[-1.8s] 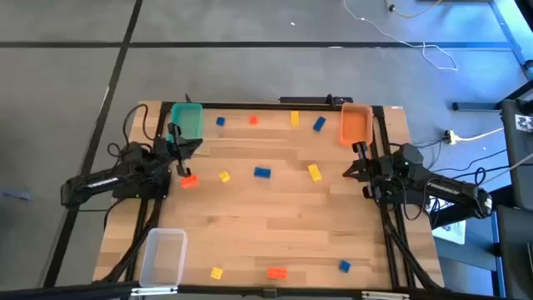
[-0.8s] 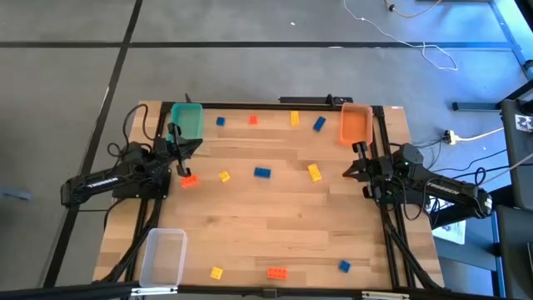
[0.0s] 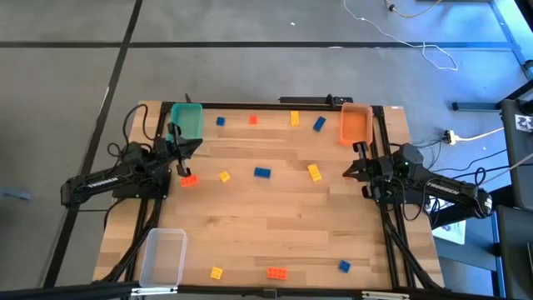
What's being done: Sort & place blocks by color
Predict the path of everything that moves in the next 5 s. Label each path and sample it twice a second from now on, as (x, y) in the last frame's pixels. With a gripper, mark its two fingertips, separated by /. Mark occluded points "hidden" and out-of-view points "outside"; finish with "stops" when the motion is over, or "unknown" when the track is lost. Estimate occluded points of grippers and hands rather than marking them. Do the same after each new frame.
robot's left gripper: (203, 140)/(203, 140) (200, 144)/(200, 144) (207, 150)/(207, 150) (212, 159)/(212, 159) (213, 159)/(213, 159) (213, 157)/(213, 157) (212, 155)/(216, 157) (212, 158)/(222, 164) (223, 164)/(227, 177) (225, 168)/(228, 181) (223, 169)/(226, 182)
robot's right gripper: (343, 176)/(343, 175) (343, 174)/(342, 173) (337, 164)/(336, 164) (337, 159)/(337, 158) stops

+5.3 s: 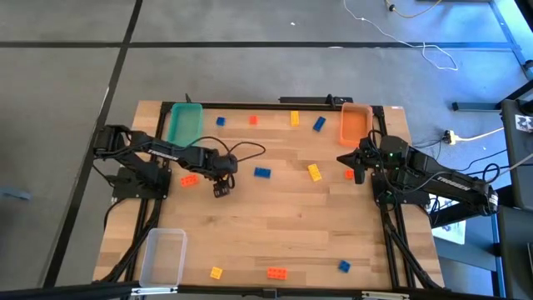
robot's left gripper: (224, 171)/(227, 183) (224, 175)/(225, 180) (236, 159)/(238, 164) (220, 120)/(225, 124) (197, 122)/(203, 123) (189, 127)/(196, 127) (192, 118)/(198, 119) (184, 120)/(191, 121) (182, 119)/(192, 121) (185, 130)/(195, 132) (190, 126)/(200, 129)
robot's right gripper: (336, 159)/(337, 159) (336, 159)/(337, 159) (336, 159)/(337, 159) (336, 159)/(336, 158) (336, 147)/(336, 146) (337, 145)/(337, 144) stops

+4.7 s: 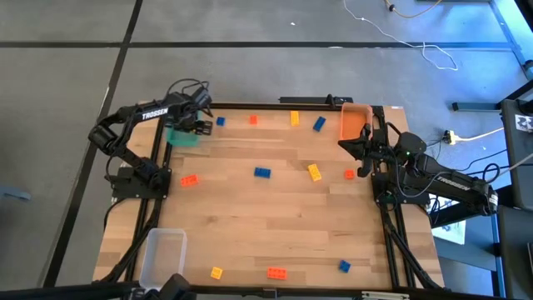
teal container: (183, 124) (193, 126) (198, 127) (196, 126) (193, 125) stops
robot's left gripper: (187, 130)/(197, 132) (196, 125)/(206, 127) (208, 124)/(217, 127) (221, 136)/(229, 141) (212, 137)/(220, 143) (216, 131)/(224, 136) (213, 127)/(221, 133) (221, 143)/(224, 151) (224, 159)/(223, 168) (223, 147)/(224, 157) (220, 137)/(223, 148)
robot's right gripper: (338, 143)/(338, 142) (338, 143)/(338, 142) (338, 143)/(338, 142) (338, 143)/(338, 142) (338, 142)/(338, 142) (341, 138)/(341, 137) (330, 151)/(330, 150) (327, 160)/(331, 157) (328, 164)/(333, 160) (324, 161)/(329, 158) (323, 161)/(329, 157)

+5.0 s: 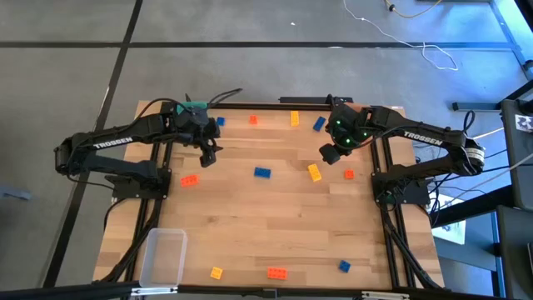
long yellow block: (314, 172) (314, 172) (314, 172) (314, 172) hidden (314, 172) (314, 172) (311, 171) (289, 163) (264, 158) (260, 161)
robot's left gripper: (220, 137)/(223, 148) (220, 137)/(223, 148) (220, 137)/(223, 148) (220, 137)/(223, 148) (220, 137)/(223, 148) (220, 137)/(223, 148) (220, 137)/(223, 148) (220, 137)/(223, 148) (228, 132)/(230, 143) (239, 130)/(238, 143) (247, 149)/(243, 160)
robot's right gripper: (323, 161)/(329, 157) (324, 163)/(330, 159) (320, 164)/(328, 159) (318, 174)/(328, 169) (311, 178)/(320, 173) (311, 179)/(321, 173) (312, 180)/(318, 176) (309, 179)/(314, 175) (289, 173)/(294, 168) (266, 168)/(268, 162) (263, 171)/(263, 165)

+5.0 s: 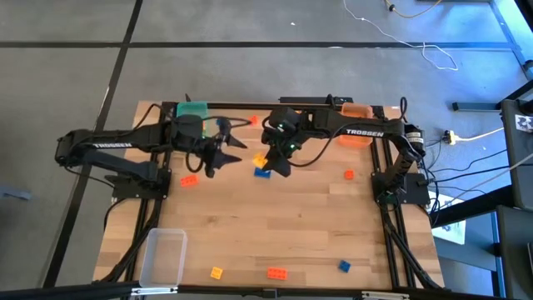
long yellow block: (260, 161) (258, 163) (258, 163) (257, 163) (256, 163) (254, 151) (230, 121) hidden hidden hidden (192, 130)
robot's left gripper: (247, 149)/(243, 160) (258, 156)/(253, 165) (261, 160)/(255, 169) (261, 155)/(257, 163) (259, 158)/(257, 162) (257, 150)/(255, 154) (226, 115)/(228, 120) (189, 115)/(193, 117) (185, 121)/(189, 122) (186, 125)/(193, 128) (190, 120)/(196, 124)
robot's right gripper: (263, 171)/(263, 165) (261, 172)/(260, 166) (260, 172)/(260, 166) (260, 172)/(259, 166) (260, 172)/(259, 166) (266, 165)/(266, 157) (300, 128)/(304, 118) stops

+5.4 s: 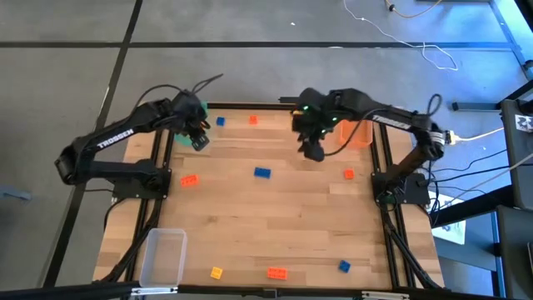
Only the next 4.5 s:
robot's left gripper: (201, 127)/(205, 133) (202, 130)/(206, 136) (201, 131)/(205, 138) (201, 131)/(205, 138) (201, 131)/(205, 138) (201, 131)/(205, 138) (201, 131)/(204, 138) (201, 131)/(204, 138) (201, 131)/(205, 138) (216, 124)/(218, 132)
robot's right gripper: (298, 154)/(297, 145) (273, 170)/(272, 160) (262, 178)/(262, 169) (261, 177)/(261, 168) (263, 176)/(263, 166) (263, 174)/(264, 165) (265, 181)/(266, 172) (268, 175)/(269, 171) (296, 136)/(298, 132) (337, 121)/(342, 118)

